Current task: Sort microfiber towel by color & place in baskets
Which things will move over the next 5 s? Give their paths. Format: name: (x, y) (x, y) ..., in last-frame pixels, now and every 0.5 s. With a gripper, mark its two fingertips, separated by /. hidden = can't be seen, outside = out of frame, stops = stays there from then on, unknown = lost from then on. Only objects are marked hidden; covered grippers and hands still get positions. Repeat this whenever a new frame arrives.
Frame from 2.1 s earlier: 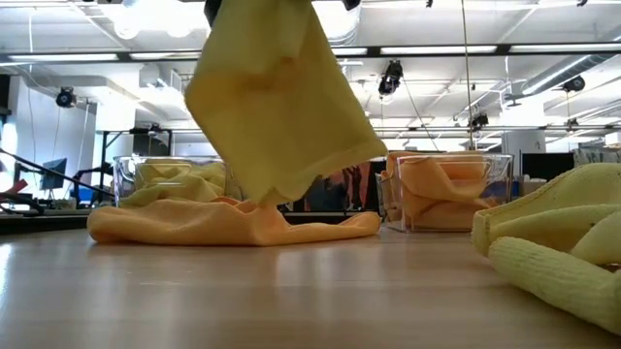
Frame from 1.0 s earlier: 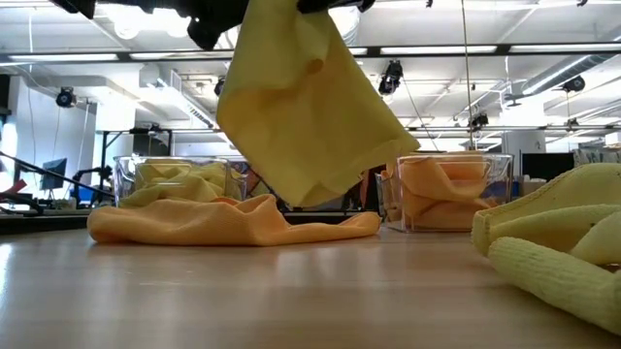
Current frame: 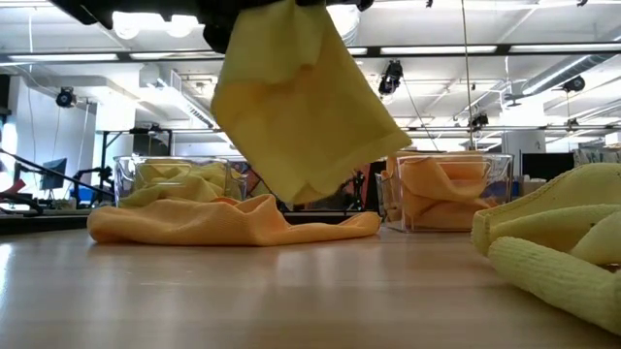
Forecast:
yellow microfiber towel: (300, 107) (266, 81) (219, 81) (200, 104) (192, 115) (191, 122) (191, 130) (188, 138) (183, 148) (179, 158) (177, 163)
robot's left gripper: outside outside (207, 6)/(207, 6) (195, 41)/(195, 41) (176, 56)/(176, 56) (197, 79)/(197, 79) (216, 83)/(216, 83) (211, 102)/(211, 102) (201, 124)/(201, 124) (192, 139)/(192, 139) (189, 144)/(189, 144)
robot's right gripper: (299, 3)/(301, 7) outside outside outside outside outside/(338, 6) stops

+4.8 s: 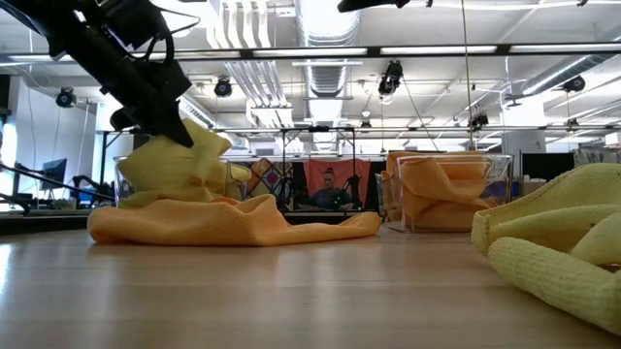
yellow microfiber towel: (178, 163) (177, 164) (177, 165) (177, 164) (177, 164) (177, 171) (175, 177) stops
robot's left gripper: (189, 144)/(189, 144) (186, 145)/(189, 144) (179, 148)/(192, 144) (175, 130)/(187, 128) (197, 116)/(197, 115) (184, 151)/(184, 151) (176, 177)/(176, 177) (178, 180)/(178, 180) (181, 153)/(181, 153) (203, 101)/(203, 101) (212, 61)/(212, 61)
robot's right gripper: outside/(339, 11) (309, 2)/(317, 12) (277, 57)/(286, 59) (264, 93)/(269, 93) (275, 92)/(277, 92) (276, 96)/(278, 96) (279, 101)/(281, 101) (279, 101)/(281, 101) (280, 100)/(282, 100) (299, 98)/(300, 98) (303, 99)/(304, 100)

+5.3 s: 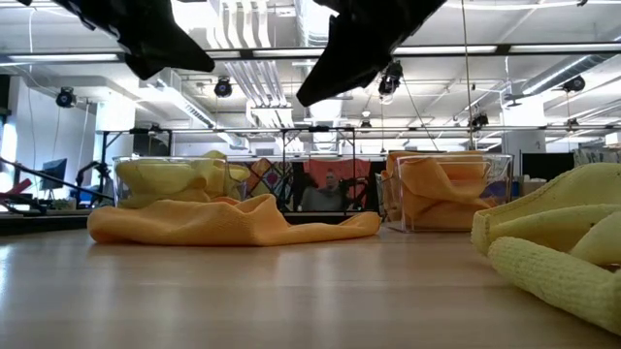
orange microfiber towel: (228, 224) (228, 224) (228, 224) (236, 217) (249, 204) (286, 155) (326, 95) (384, 85) (425, 98) (438, 122) (434, 132)
robot's right gripper: (302, 99)/(303, 103) (291, 111)/(298, 120) (248, 147)/(261, 151) (255, 219)/(271, 216) (258, 196)/(258, 196) (293, 60)/(293, 60) outside (389, 5)/(389, 5) (428, 19)/(428, 19) (433, 44)/(433, 44) (418, 74)/(418, 74)

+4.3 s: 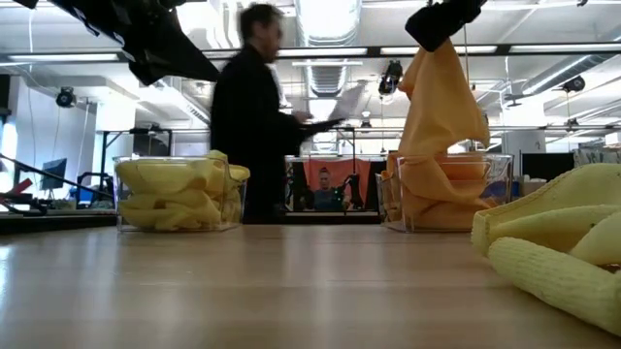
orange microfiber towel: (440, 118) (436, 128) (432, 138) (435, 153) (437, 161) (438, 163) (439, 164) (441, 166) (441, 160) stops
robot's left gripper: (216, 75)/(216, 75) (216, 75)/(216, 75) (216, 75)/(216, 75) (216, 75)/(216, 75) (215, 76)/(215, 76) (218, 72)/(218, 72) (240, 30)/(240, 30) (287, 45)/(287, 45) (341, 98)/(341, 98) (363, 99)/(363, 99) (368, 98)/(368, 98)
robot's right gripper: (435, 38)/(435, 38) (428, 63)/(428, 63) (404, 83)/(404, 83) (414, 115)/(414, 115) (424, 137)/(424, 137) (443, 164)/(443, 164) (434, 157)/(437, 157) (425, 143)/(438, 143) (427, 118)/(443, 117) (438, 123)/(453, 122) (437, 118)/(460, 120)

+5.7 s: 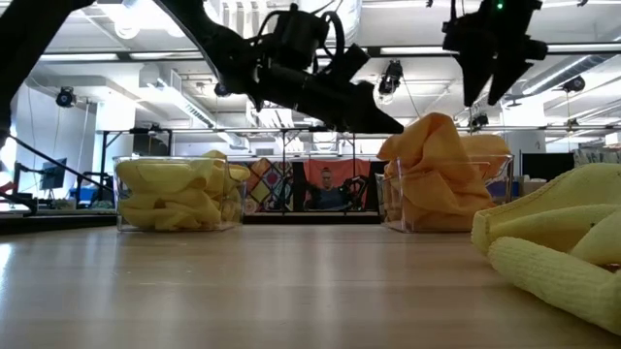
orange microfiber towel: (442, 158) (444, 160) (444, 163) (442, 168) (440, 173) (438, 180) (439, 183) (437, 175) (436, 174) (436, 177) (436, 180)
robot's left gripper: (398, 124)/(398, 124) (394, 137)/(394, 137) (397, 152)/(397, 152) (397, 152)/(397, 152) (397, 152)/(397, 152) (395, 140)/(395, 140) (378, 108)/(378, 108) (336, 67)/(336, 67) (261, 27)/(261, 27) (249, 21)/(249, 21) (249, 27)/(249, 27)
robot's right gripper: (470, 106)/(491, 104) (511, 124)/(525, 117) (504, 149)/(510, 148) (451, 141)/(456, 141) (433, 153)/(437, 153) (441, 185)/(445, 184) (444, 195)/(448, 194) (440, 171)/(447, 171) (438, 138)/(452, 139) (407, 132)/(411, 134) (413, 182)/(414, 182)

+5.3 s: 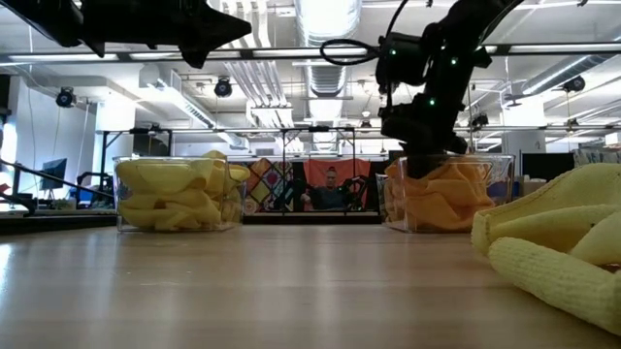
yellow microfiber towel: (563, 242) (563, 242) (563, 242) (563, 242) (563, 242) (563, 246) (546, 237) (501, 200) (456, 163) (400, 160) (344, 157)
robot's left gripper: (248, 27)/(248, 27) (249, 27)/(249, 27) (254, 39)/(254, 39) (261, 18)/(261, 18) outside outside outside outside outside (245, 10)/outside (272, 43)/(271, 21)
robot's right gripper: (411, 192)/(412, 192) (413, 168)/(413, 168) (415, 124)/(415, 124) (438, 64)/(438, 65) (572, 80)/(561, 90) outside/(593, 165) outside/(612, 228) (563, 145)/(563, 145) outside (321, 10)/(321, 10) (306, 6)/(306, 6)

